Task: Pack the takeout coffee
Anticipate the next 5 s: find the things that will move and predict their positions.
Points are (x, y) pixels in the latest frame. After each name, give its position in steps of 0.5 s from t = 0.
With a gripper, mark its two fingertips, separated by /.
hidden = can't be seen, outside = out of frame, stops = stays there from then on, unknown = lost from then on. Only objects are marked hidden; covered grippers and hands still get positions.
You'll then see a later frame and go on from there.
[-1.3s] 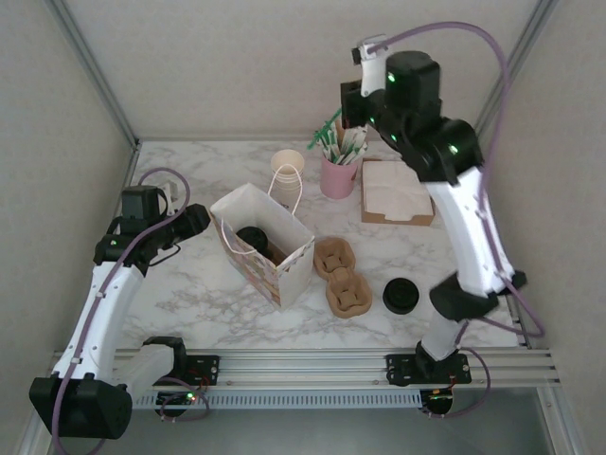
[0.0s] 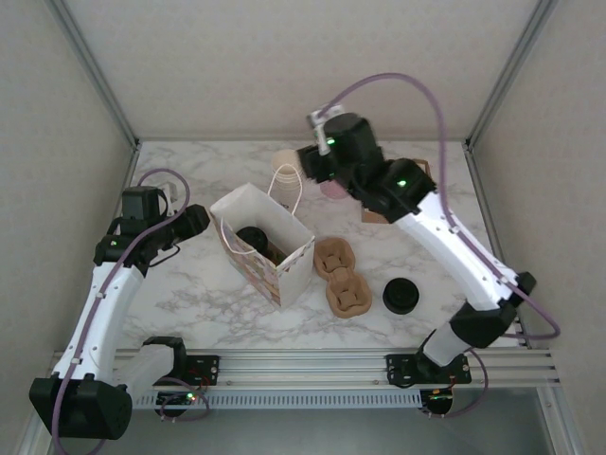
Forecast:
white paper napkin: (396, 190) (396, 190) (396, 190) (396, 190) (396, 183) (379, 164) (294, 174) (247, 195) (252, 212) (260, 221) (261, 236)
robot's right gripper: (307, 150)/(330, 142) (416, 146)/(440, 155) (396, 185)/(416, 192) (394, 189)/(410, 194) (401, 186)/(404, 187) (393, 136)/(393, 136) (292, 171)/(292, 171) (258, 201)/(258, 200) (258, 217)/(258, 217) (267, 228)/(267, 228) (257, 237)/(272, 232)

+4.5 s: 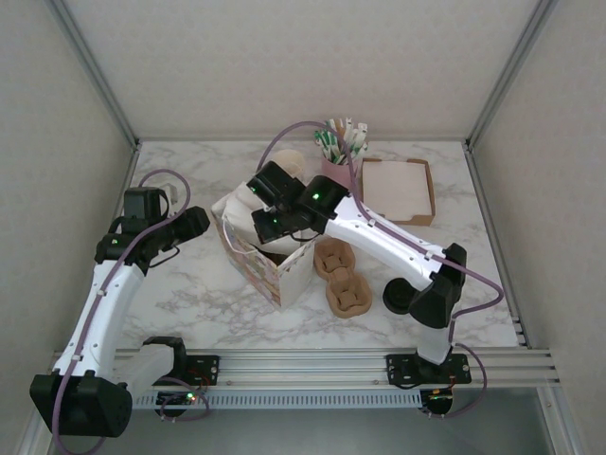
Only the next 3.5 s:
white paper napkin: (260, 220) (261, 235) (259, 243) stops
robot's left gripper: (184, 226)/(205, 219) (184, 226)/(205, 219) (179, 227)/(202, 218) (155, 218)/(190, 204) (133, 218)/(166, 197) (142, 233)/(175, 218) (152, 231)/(185, 218) (165, 227)/(198, 218)
robot's right gripper: (266, 227)/(266, 227) (260, 238)/(272, 233) (256, 210)/(279, 200) (328, 189)/(372, 172) (404, 195)/(443, 197) (406, 216)/(440, 220) (396, 220)/(428, 222) (396, 218)/(427, 220)

